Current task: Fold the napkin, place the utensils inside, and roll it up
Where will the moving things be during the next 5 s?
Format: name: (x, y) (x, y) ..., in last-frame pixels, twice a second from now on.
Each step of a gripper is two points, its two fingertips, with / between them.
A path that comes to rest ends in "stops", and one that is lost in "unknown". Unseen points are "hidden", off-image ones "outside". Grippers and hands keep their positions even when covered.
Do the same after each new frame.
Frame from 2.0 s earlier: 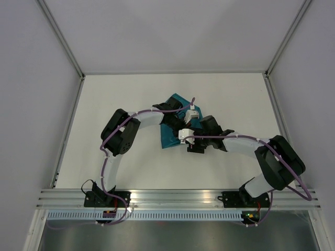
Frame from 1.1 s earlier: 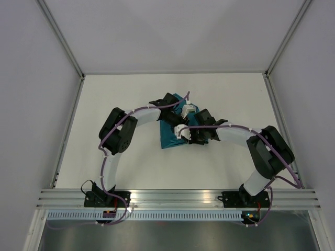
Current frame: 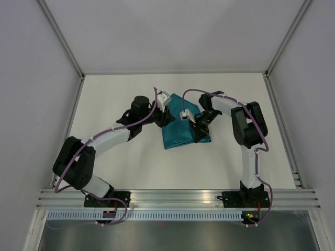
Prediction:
robot's left gripper: (173, 116)/(175, 118) (183, 130)/(186, 135) (187, 136)/(189, 143) (189, 136)/(190, 144) (188, 134)/(190, 141) (192, 139)/(192, 139) (191, 142)/(191, 142) (189, 144)/(189, 144) stops
robot's right gripper: (195, 142)/(195, 141) (194, 142)/(194, 141) (194, 141)/(194, 141) (194, 141)/(194, 141) (194, 141)/(194, 140) (195, 141)/(195, 139) (197, 131)/(198, 126) (209, 126)/(211, 118) (196, 146)/(197, 134) (190, 147)/(190, 134) (189, 143)/(189, 141)

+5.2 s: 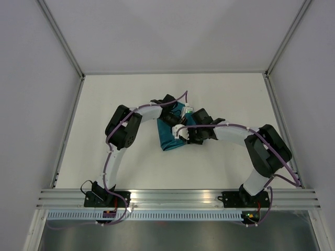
teal cloth napkin: (179, 126) (179, 125) (180, 124) (183, 125) (184, 125) (184, 124) (185, 124) (186, 125) (187, 127) (189, 130) (189, 133)
robot's left gripper: (187, 142)/(188, 143) (185, 129)/(186, 130) (168, 107)/(171, 109) (175, 115)/(178, 119) (188, 138)/(190, 144) (188, 135)/(189, 145) (189, 137)/(190, 145) (190, 140)/(191, 144) (192, 144)/(192, 144) (194, 148)/(194, 148) (194, 152)/(194, 152)
robot's right gripper: (189, 143)/(189, 141) (189, 141)/(189, 140) (189, 141)/(189, 141) (191, 142)/(191, 142) (191, 142)/(191, 142) (191, 142)/(191, 141) (191, 142)/(191, 141) (191, 142)/(191, 142) (194, 143)/(194, 141) (197, 129)/(198, 124) (209, 128)/(212, 120)

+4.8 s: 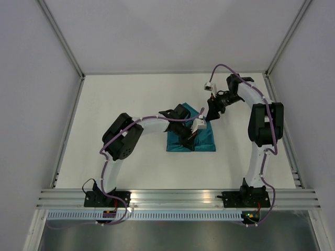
teal cloth napkin: (190, 132) (188, 134) (187, 135) (185, 134) (183, 133) stops
robot's left gripper: (194, 151)/(194, 151) (194, 152)/(194, 152) (193, 153)/(193, 153) (191, 152)/(192, 152) (190, 138)/(191, 138) (173, 116)/(173, 116) (171, 117)/(173, 119) (174, 126)/(179, 132) (183, 141)/(187, 150) (187, 140)/(191, 149) (190, 146)/(190, 146)
robot's right gripper: (205, 120)/(208, 115) (202, 151)/(204, 140) (195, 155)/(195, 143) (194, 152)/(193, 149) (193, 150)/(193, 149) (193, 149)/(193, 148) stops

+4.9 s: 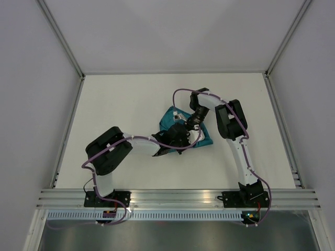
robot's left gripper: (190, 146)/(190, 146) (190, 146)/(190, 146) (190, 146)/(190, 147) (189, 149)/(189, 149) (189, 149)/(189, 150) (185, 143)/(187, 145) (174, 121)/(177, 123) (184, 133)/(189, 140) (186, 135)/(191, 146) (190, 141)/(190, 142) (192, 141)/(192, 143)
robot's right gripper: (192, 146)/(192, 146) (190, 138)/(192, 134) (207, 121)/(210, 114) (196, 149)/(197, 137) (192, 149)/(192, 144) (191, 147)/(191, 145) (193, 143)/(192, 142) (192, 143)/(192, 142) (192, 143)/(192, 143) (193, 144)/(193, 142) (194, 134)/(195, 129)

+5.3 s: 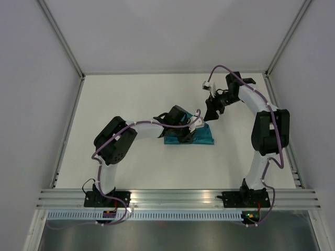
teal cloth napkin: (188, 131) (185, 131) (183, 139) (182, 138) (184, 136) (185, 134) (186, 134) (186, 134) (187, 133) (190, 133) (191, 135)
robot's left gripper: (192, 141)/(192, 142) (191, 142)/(192, 143) (189, 150)/(190, 150) (188, 144)/(190, 145) (173, 115)/(177, 118) (170, 118)/(175, 122) (185, 140)/(188, 149) (187, 139)/(189, 147) (191, 142)/(192, 144) (194, 142)/(194, 143) (194, 142)/(195, 142)
robot's right gripper: (204, 120)/(207, 113) (198, 146)/(201, 134) (193, 151)/(194, 144) (193, 148)/(193, 146) (195, 146)/(195, 145) (195, 144)/(195, 144) (195, 144)/(195, 144) (195, 144)/(195, 144) (196, 144)/(196, 144) (197, 138)/(199, 135) (213, 123)/(218, 117)

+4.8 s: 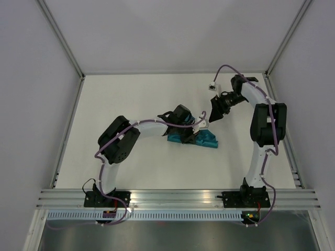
robot's left gripper: (195, 142)/(195, 143) (193, 143)/(193, 143) (192, 146)/(193, 147) (192, 146)/(193, 147) (189, 126)/(192, 128) (178, 121)/(183, 124) (192, 136)/(195, 144) (192, 136)/(194, 144) (192, 133)/(194, 141) (195, 135)/(195, 139) (198, 137)/(198, 137)
robot's right gripper: (209, 121)/(212, 117) (206, 140)/(209, 129) (198, 154)/(199, 143) (199, 150)/(199, 146) (198, 144)/(198, 141) (201, 141)/(201, 139) (200, 140)/(201, 140) (201, 140)/(201, 139) (201, 140)/(201, 140) (201, 140)/(201, 140) (201, 137)/(202, 134)

